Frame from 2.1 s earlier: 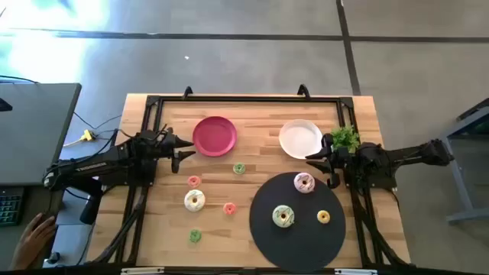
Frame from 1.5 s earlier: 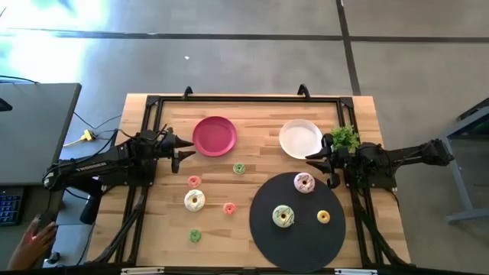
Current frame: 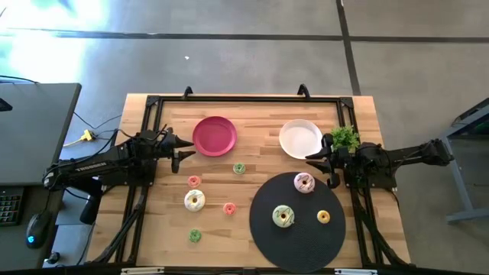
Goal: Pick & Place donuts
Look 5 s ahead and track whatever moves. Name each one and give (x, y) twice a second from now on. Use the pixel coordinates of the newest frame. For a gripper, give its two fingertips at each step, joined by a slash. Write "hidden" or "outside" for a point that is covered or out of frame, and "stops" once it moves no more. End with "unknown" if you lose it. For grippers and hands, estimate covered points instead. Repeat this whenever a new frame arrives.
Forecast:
large pink drizzled donut: (304, 183) (304, 183) (304, 183) (304, 183) (304, 183) (304, 183) (304, 183) (304, 183) (305, 164) (305, 145) (305, 130)
robot's left gripper: (194, 145)/(195, 152) (194, 145)/(195, 152) (194, 145)/(195, 152) (194, 145)/(195, 152) (193, 141)/(195, 148) (194, 137)/(196, 144) (186, 120)/(191, 126) (190, 125)/(193, 131) (190, 125)/(193, 131) (186, 118)/(190, 124) (186, 118)/(190, 124)
robot's right gripper: (306, 162)/(306, 159) (306, 162)/(306, 159) (306, 162)/(306, 159) (306, 162)/(306, 159) (306, 162)/(306, 159) (305, 161)/(304, 157) (304, 166)/(304, 156) (303, 182)/(305, 174) (301, 180)/(302, 177) (300, 128)/(300, 127) (307, 128)/(308, 128)

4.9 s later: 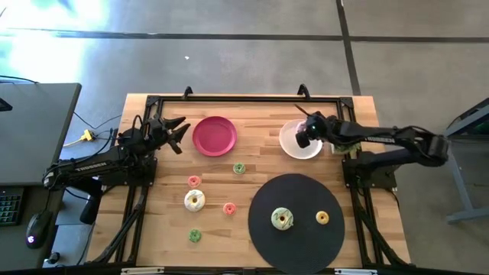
large green drizzled donut: (282, 218) (282, 218) (282, 218) (282, 218) (282, 218) (282, 218) (282, 220) (281, 222) (280, 186) (292, 140) (290, 141)
robot's left gripper: (186, 118)/(190, 124) (186, 118)/(190, 124) (186, 119)/(190, 124) (186, 119)/(190, 125) (186, 119)/(190, 125) (186, 119)/(190, 125) (194, 133)/(196, 140) (196, 157)/(195, 164) (198, 155)/(197, 163) stops
robot's right gripper: (307, 129)/(308, 128) (304, 130)/(308, 128) (300, 126)/(306, 121) (299, 126)/(305, 120) (281, 176)/(280, 169) (278, 216)/(275, 208) (280, 216)/(276, 207) (278, 218)/(277, 213) (279, 177)/(279, 175) (293, 136)/(293, 135) (290, 137)/(291, 136)

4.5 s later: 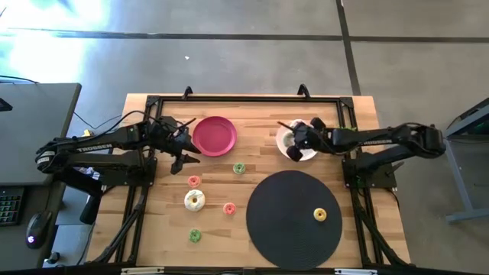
large white donut: (195, 200) (195, 200) (195, 200) (195, 200) (195, 200) (203, 199) (232, 175) (242, 171) (247, 173) (251, 173) (281, 141)
robot's left gripper: (201, 153)/(200, 161) (201, 153)/(200, 161) (201, 153)/(200, 161) (203, 164)/(200, 171) (199, 188)/(195, 196) (204, 192)/(203, 194) (234, 167)/(234, 168) (242, 165)/(242, 166) (247, 166)/(247, 167) (248, 160)/(247, 164) (244, 146)/(245, 157)
robot's right gripper: (293, 136)/(293, 135) (290, 137)/(291, 136) (288, 139)/(292, 134) (277, 130)/(281, 122) (271, 130)/(274, 121) (264, 157)/(261, 147) (262, 187)/(256, 181) (255, 179)/(250, 174) (254, 176)/(249, 172) (254, 176)/(254, 175) (282, 144)/(282, 143)

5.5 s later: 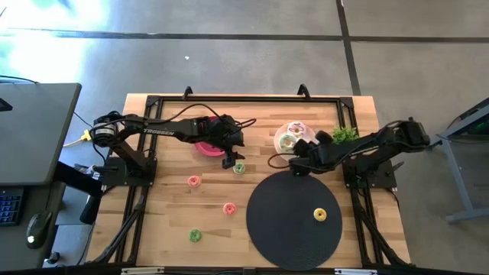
small light green donut: (239, 168) (239, 168) (239, 168) (239, 168) (239, 168) (239, 168) (239, 168) (235, 160) (223, 141) (215, 133) (216, 139)
robot's left gripper: (244, 146)/(244, 157) (244, 146)/(244, 157) (244, 146)/(244, 157) (244, 146)/(244, 157) (222, 135)/(221, 147) (197, 129)/(198, 138) (193, 135)/(196, 143) stops
robot's right gripper: (305, 146)/(305, 145) (305, 144)/(306, 142) (302, 146)/(307, 139) (288, 148)/(292, 138) (266, 159)/(267, 148) (248, 171)/(248, 161) (238, 172)/(237, 163) (237, 167)/(237, 163) (220, 133)/(221, 132) (214, 131)/(215, 130) (214, 136)/(215, 132)

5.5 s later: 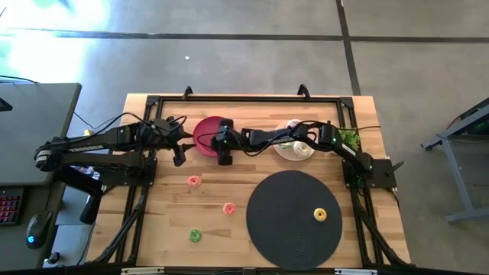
small pink donut: (194, 181) (194, 181) (194, 181) (194, 181) (194, 181) (198, 162) (202, 142) (203, 144) hidden (205, 144) (205, 144)
robot's left gripper: (193, 136)/(196, 144) (195, 143)/(197, 151) (192, 160)/(192, 168) (190, 173)/(191, 180) (193, 175)/(194, 180) (207, 160)/(208, 161) (201, 139)/(202, 140) (203, 141)/(205, 144) (202, 133)/(206, 140) (207, 129)/(211, 136) (208, 128)/(212, 135)
robot's right gripper: (214, 144)/(214, 137) (215, 147)/(215, 139) (238, 161)/(237, 154) (240, 163)/(239, 157) (239, 163)/(238, 157) (239, 163)/(238, 157) (239, 164)/(238, 157) (237, 192)/(234, 186) (233, 209)/(230, 202) (230, 209)/(228, 202) (227, 210)/(226, 204)

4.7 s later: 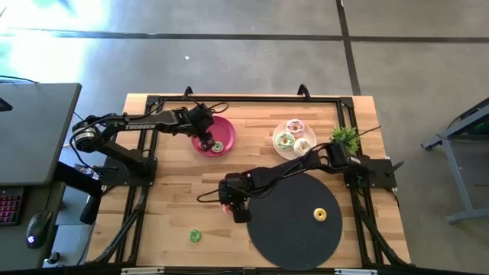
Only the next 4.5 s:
small coral pink donut: (228, 209) (227, 203) hidden (225, 137) stops
robot's left gripper: (208, 128)/(212, 135) (208, 127)/(212, 134) (205, 114)/(210, 121) (205, 114)/(210, 121) (205, 114)/(210, 122) (209, 122)/(213, 130) (206, 181)/(202, 188) (201, 213)/(197, 222) (197, 224)/(195, 234) (198, 228)/(197, 232)
robot's right gripper: (229, 209)/(228, 203) (227, 203)/(227, 201) (226, 142)/(226, 142) (225, 135)/(225, 135) (226, 137)/(227, 134) (226, 134)/(227, 129) (231, 136)/(232, 130) (232, 141)/(233, 135) (231, 147)/(232, 142) (231, 145)/(232, 139)

